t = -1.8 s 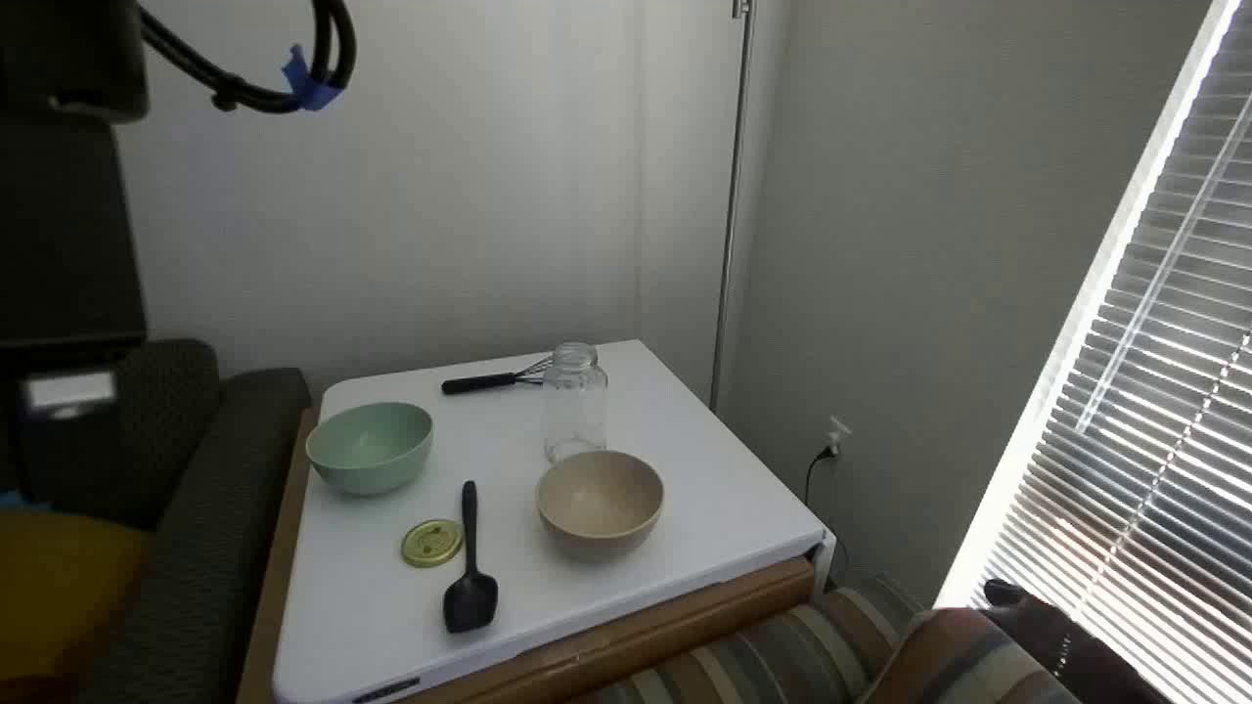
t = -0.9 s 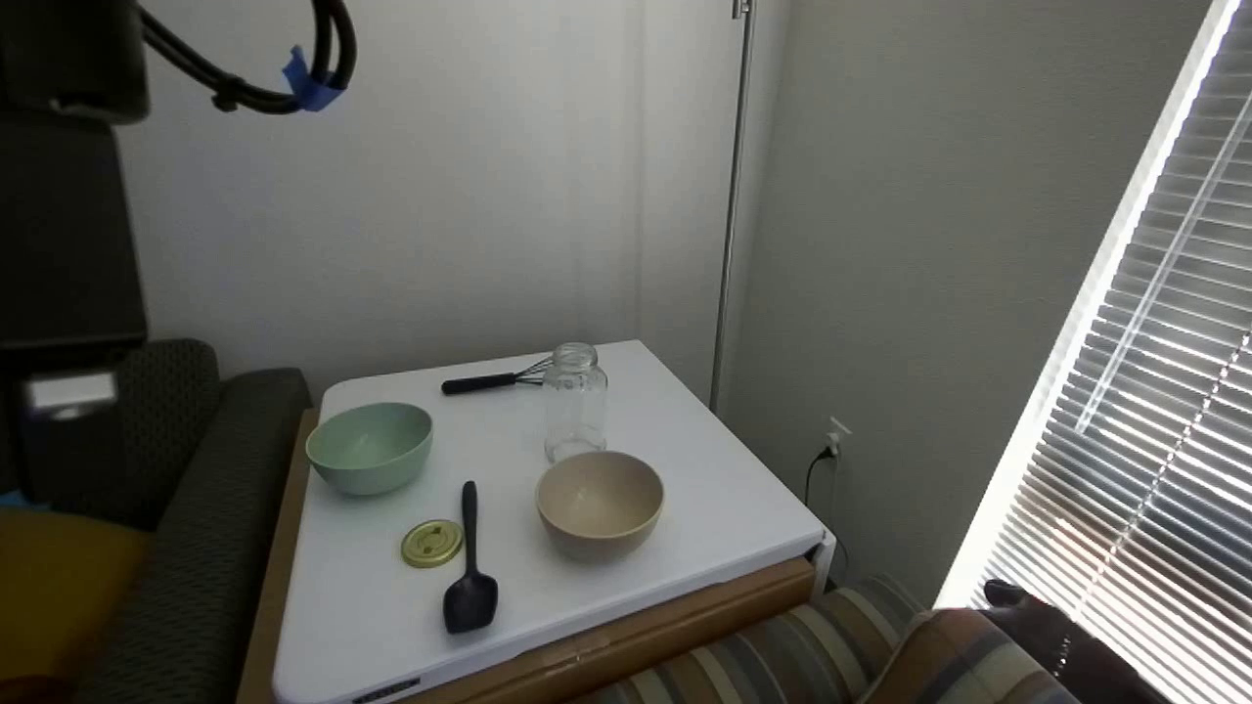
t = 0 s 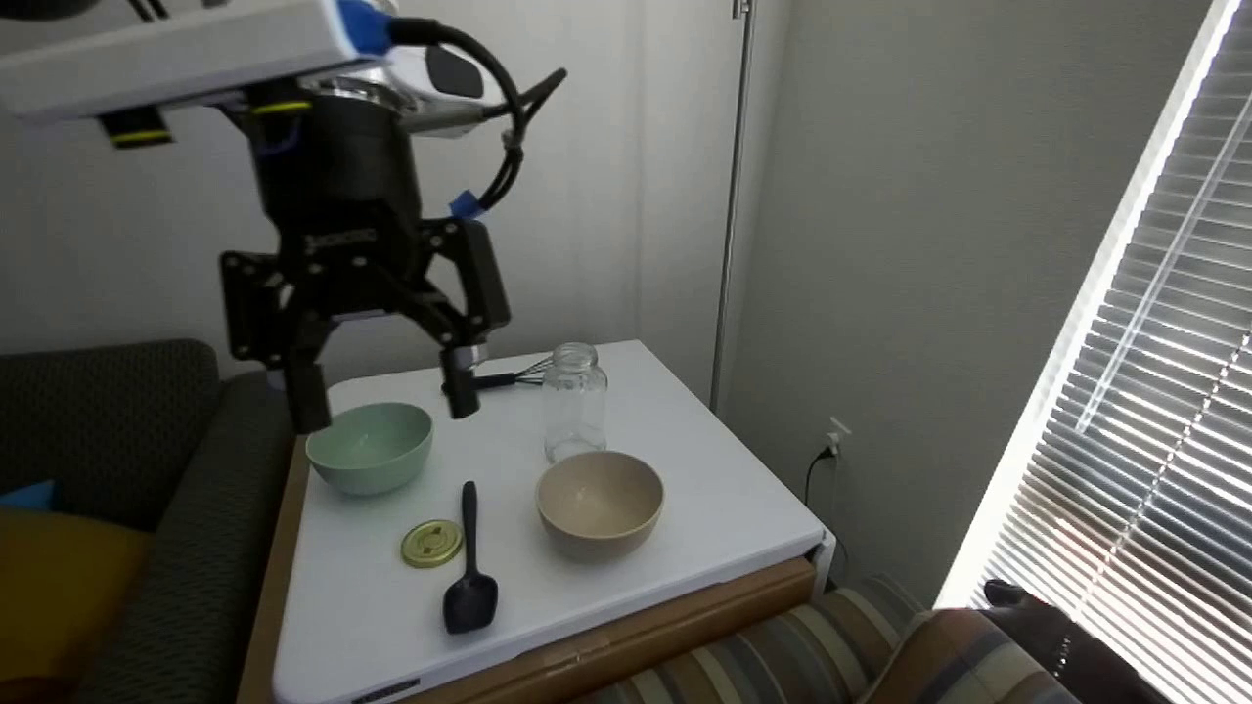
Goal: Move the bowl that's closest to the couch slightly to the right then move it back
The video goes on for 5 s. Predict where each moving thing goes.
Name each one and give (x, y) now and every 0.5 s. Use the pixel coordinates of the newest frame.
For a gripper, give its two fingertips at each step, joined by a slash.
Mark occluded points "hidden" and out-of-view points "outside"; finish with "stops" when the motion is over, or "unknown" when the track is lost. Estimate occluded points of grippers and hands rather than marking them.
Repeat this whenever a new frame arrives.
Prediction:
beige bowl: (601, 505) (601, 505) (601, 505) (601, 505) (601, 505) (601, 505) (603, 505) (615, 506) (671, 487) (711, 467) (712, 483)
gripper: (455, 411)/(316, 427) (573, 368)/(455, 386) (553, 401)/(454, 409) (586, 429)/(504, 431) (587, 443)/(509, 442) (597, 442)/(527, 453) (602, 466)/(542, 477) (581, 486)/(557, 490) (608, 491)/(604, 492) (659, 473)/(656, 474) (653, 486)/(649, 487)

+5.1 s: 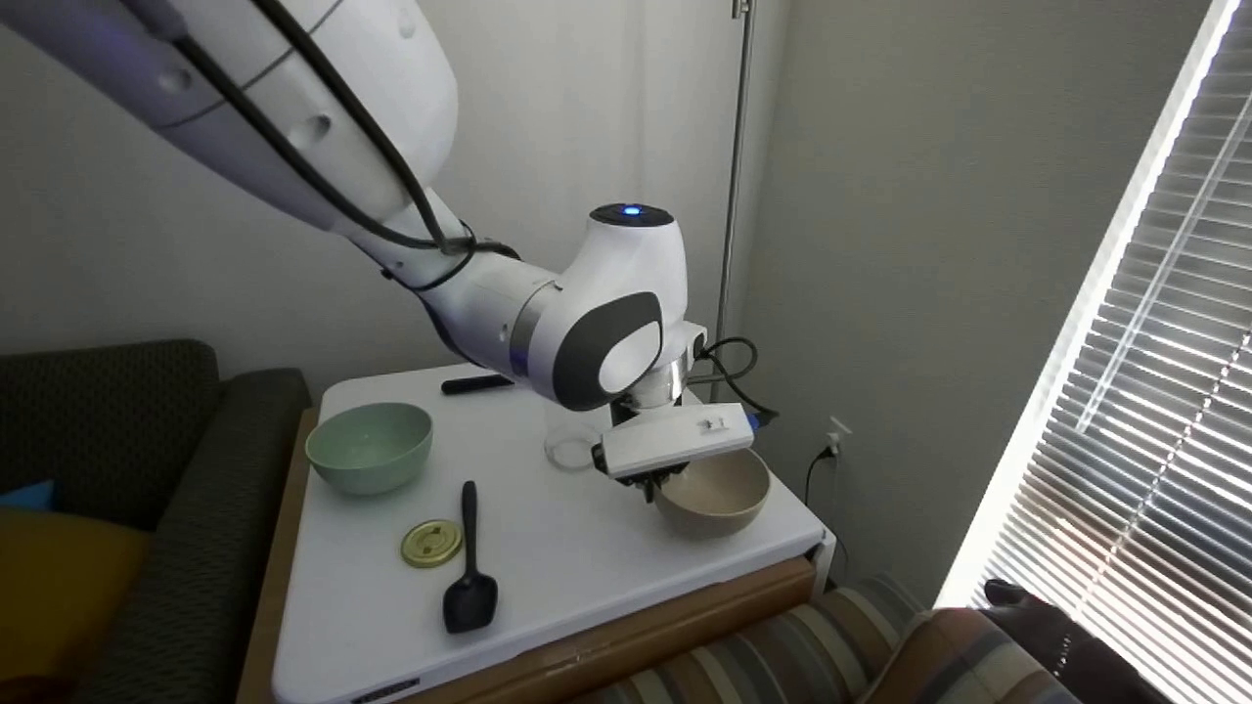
beige bowl: (710, 489) (736, 499) (736, 499) (736, 499) (736, 499) (736, 499) (736, 499) (736, 499) (736, 499) (736, 498) (737, 486)
gripper: (654, 493)/(650, 494) (682, 510)/(672, 513) (720, 467)/(674, 488) (746, 331)/(680, 375) (700, 365)/(629, 394) (698, 366)/(627, 395) (681, 399)/(612, 427) (701, 460)/(638, 489) (714, 485)/(655, 514) (708, 501)/(663, 523) (695, 509)/(682, 515)

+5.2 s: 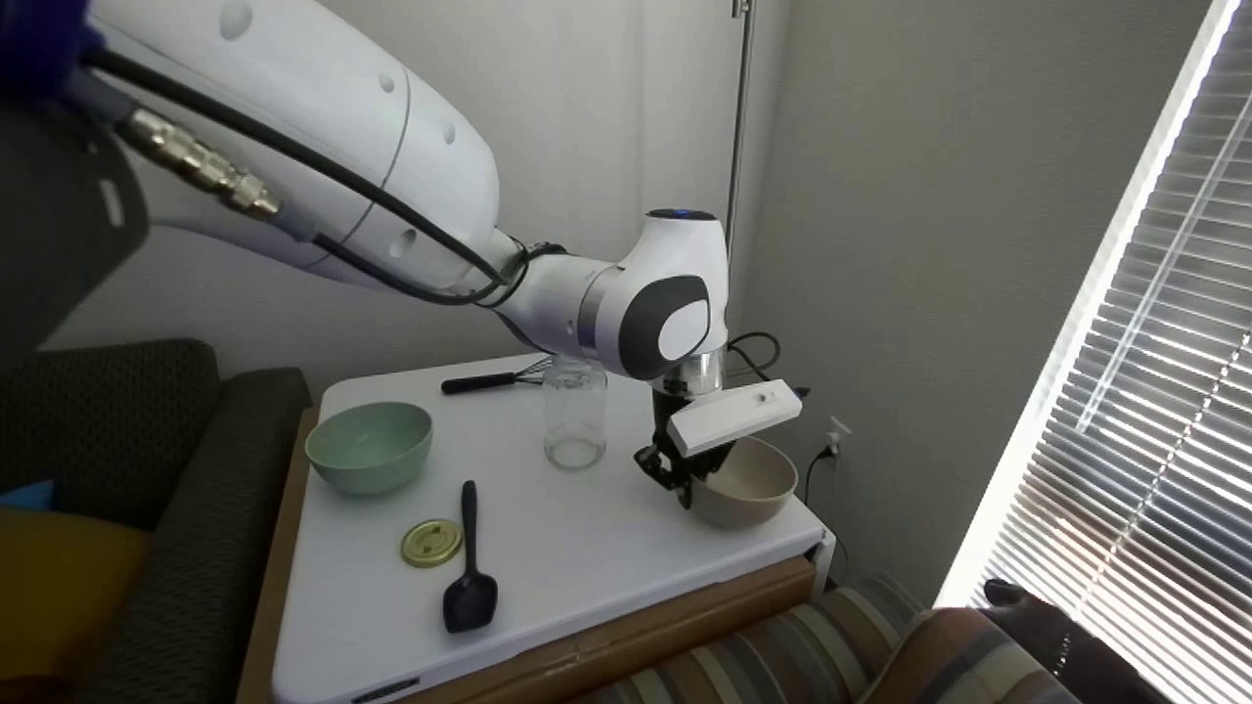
beige bowl: (738, 481) (720, 486) (700, 492) (671, 497) (642, 498) (618, 502) (606, 508) (600, 514) stops
gripper: (692, 501)/(686, 504) (668, 493)/(664, 494) (648, 500)/(643, 500) (619, 499)/(614, 499) (588, 500)/(584, 500) (566, 509)/(561, 509) (554, 523)/(549, 524) (560, 540)/(528, 549) (585, 544)/(515, 563) (584, 524)/(513, 545) (605, 435)/(536, 468)

